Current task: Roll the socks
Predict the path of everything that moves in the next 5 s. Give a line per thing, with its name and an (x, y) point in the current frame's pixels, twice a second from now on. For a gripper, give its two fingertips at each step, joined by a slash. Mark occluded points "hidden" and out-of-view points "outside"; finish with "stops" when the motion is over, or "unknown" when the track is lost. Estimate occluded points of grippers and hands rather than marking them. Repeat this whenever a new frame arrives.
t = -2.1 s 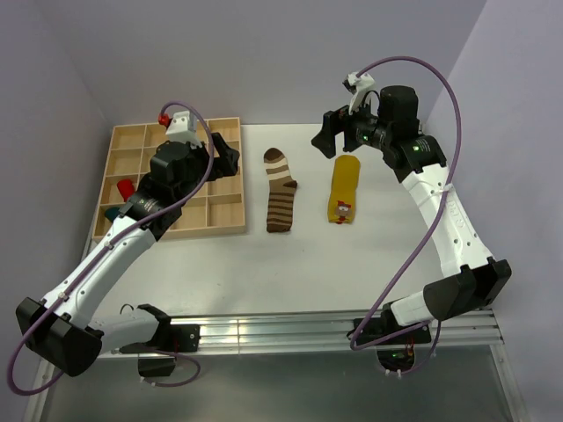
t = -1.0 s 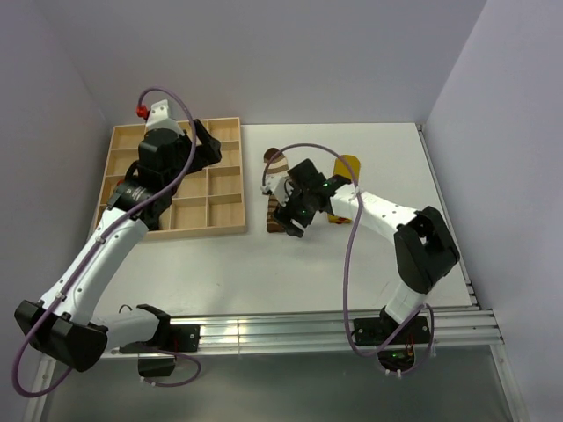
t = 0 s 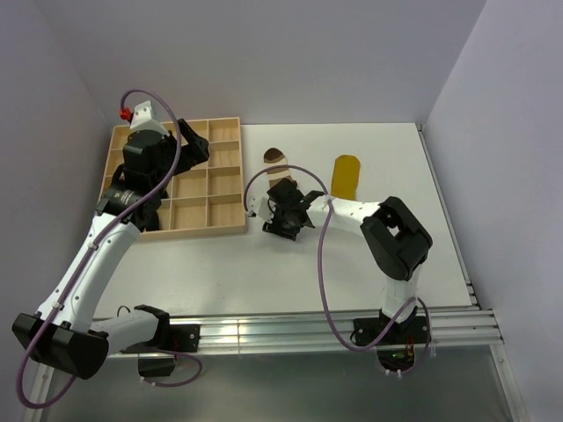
brown striped sock: (280, 190) (283, 201) (286, 214) (288, 218) stops
robot's left gripper: (178, 152)/(205, 141) (187, 158)/(214, 148) (212, 174)/(231, 169) (261, 214)/(269, 216) (285, 232)/(298, 239) (291, 244)/(303, 253) (290, 245)/(302, 254) (264, 205)/(279, 208) (208, 174)/(223, 165) (207, 177)/(222, 168) (212, 177)/(227, 169)
robot's right gripper: (285, 235)/(287, 224) (283, 234)/(284, 230) (293, 252)/(294, 250) (301, 255)/(302, 255) (301, 255)/(303, 255) (303, 249)/(305, 250) (305, 248)/(308, 249) (317, 236)/(324, 230) (308, 256)/(314, 238) (309, 266)/(312, 245) (304, 265)/(305, 249)

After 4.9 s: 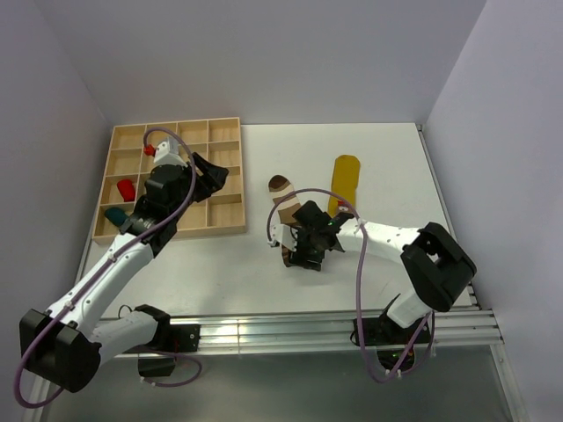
brown striped sock: (291, 220) (290, 219) (291, 214) (297, 220) (297, 220) (298, 219) (300, 219) (298, 221) (297, 230) stops
robot's left gripper: (210, 178)/(226, 170) (217, 182)/(231, 174) (245, 200)/(256, 198) (285, 233)/(301, 242) (297, 246)/(310, 256) (297, 249)/(308, 257) (304, 252)/(304, 252) (298, 253)/(298, 253) (297, 267)/(297, 267) stops
robot's right gripper: (305, 267)/(307, 249) (302, 260)/(302, 254) (307, 253)/(308, 250) (309, 259)/(310, 259) (312, 258)/(312, 258) (312, 254)/(313, 254) (314, 256)/(315, 256) (322, 241)/(327, 236) (313, 257)/(316, 243) (307, 277)/(306, 262) (304, 275)/(303, 262)

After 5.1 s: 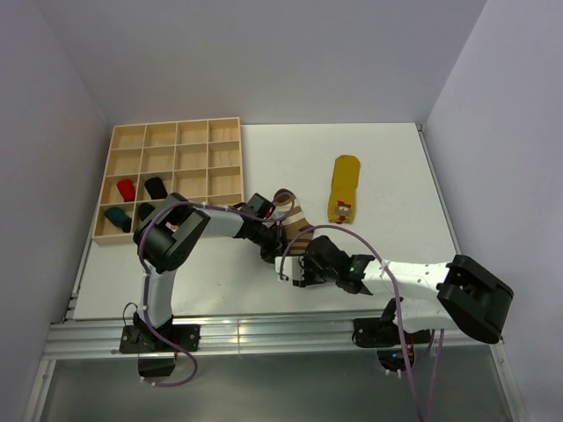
robot's left gripper: (294, 268)/(294, 268) (290, 266)/(295, 263) (273, 248)/(277, 246) (289, 237)/(296, 239) (298, 252)/(306, 256) (295, 259)/(302, 264) (298, 262)/(304, 265) (294, 251)/(304, 256) (299, 256)/(308, 261) (302, 261)/(304, 262) (297, 263)/(298, 263)
robot's right gripper: (303, 273)/(303, 262) (305, 268)/(305, 264) (309, 267)/(309, 265) (309, 265)/(310, 264) (310, 266)/(310, 265) (310, 265)/(311, 264) (310, 265)/(312, 264) (310, 264)/(312, 264) (310, 264)/(312, 264) (310, 264)/(312, 264) (313, 242)/(318, 237)

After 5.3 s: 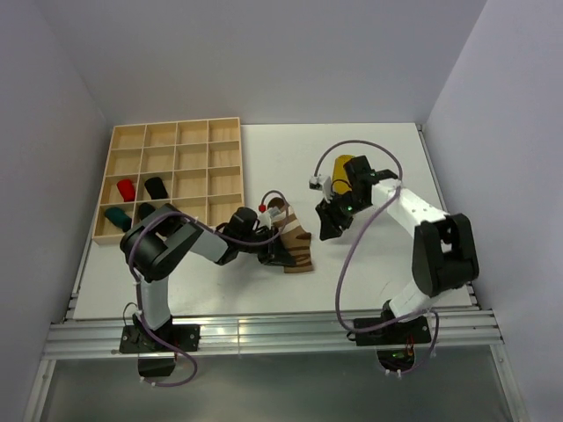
robot's left gripper: (294, 264)/(295, 264) (289, 271)/(290, 271) (287, 276)/(288, 275) (287, 276)/(288, 276) (287, 277)/(288, 276) (286, 274)/(287, 273) (283, 262)/(287, 260) (268, 251)/(275, 250) (287, 246)/(295, 249) (292, 258)/(300, 262) (294, 261)/(297, 262)
robot's right gripper: (320, 239)/(325, 230) (308, 274)/(308, 257) (297, 283)/(295, 268) (297, 286)/(295, 273) (297, 285)/(295, 275) (297, 278)/(297, 274) (301, 273)/(300, 270) (303, 271)/(304, 269) stops

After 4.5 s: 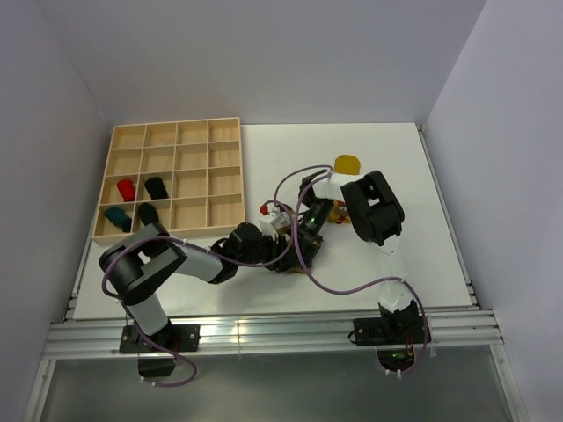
brown striped sock: (293, 240) (293, 239) (294, 241) (294, 243) (294, 247) (295, 250) (295, 251) (295, 251) (295, 251) (290, 251) (289, 250)
robot's left gripper: (293, 259)/(300, 262) (295, 261)/(297, 262) (298, 262)/(299, 262) (295, 265)/(297, 264) (295, 271)/(296, 271) (293, 276)/(295, 275) (293, 277)/(294, 276) (291, 275)/(293, 274) (281, 261)/(289, 259) (263, 256)/(269, 255) (281, 250)/(289, 254)
robot's right gripper: (303, 268)/(304, 268) (302, 268)/(305, 266) (310, 248)/(315, 243) (322, 242)/(327, 231) (308, 275)/(308, 258) (301, 283)/(299, 266) (300, 289)/(298, 276) (300, 282)/(299, 277) (303, 280)/(303, 277) (302, 275)/(302, 273) (298, 273)/(299, 272)

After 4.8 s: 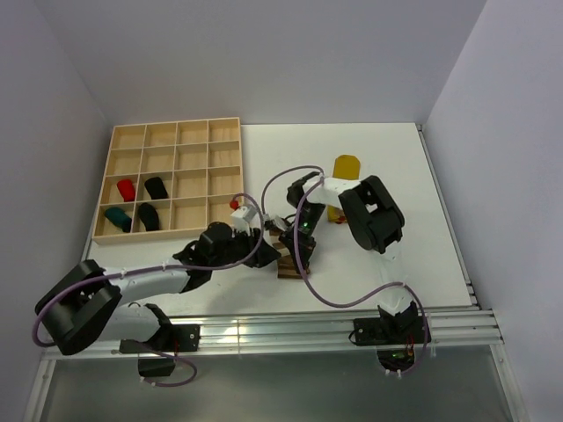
robot's left gripper: (273, 251)/(280, 254) (287, 259)/(294, 263) (290, 263)/(296, 266) (292, 265)/(295, 267) (297, 266)/(297, 266) (296, 268)/(296, 268) (291, 268)/(291, 268) stops
robot's right gripper: (299, 273)/(299, 271) (299, 273)/(300, 272) (299, 270)/(300, 270) (300, 268)/(302, 268) (302, 260)/(307, 257) (316, 231)/(323, 227) (324, 238)/(329, 229) (309, 265)/(311, 245) (301, 277)/(300, 255) (298, 280)/(297, 267) (298, 275)/(297, 271)

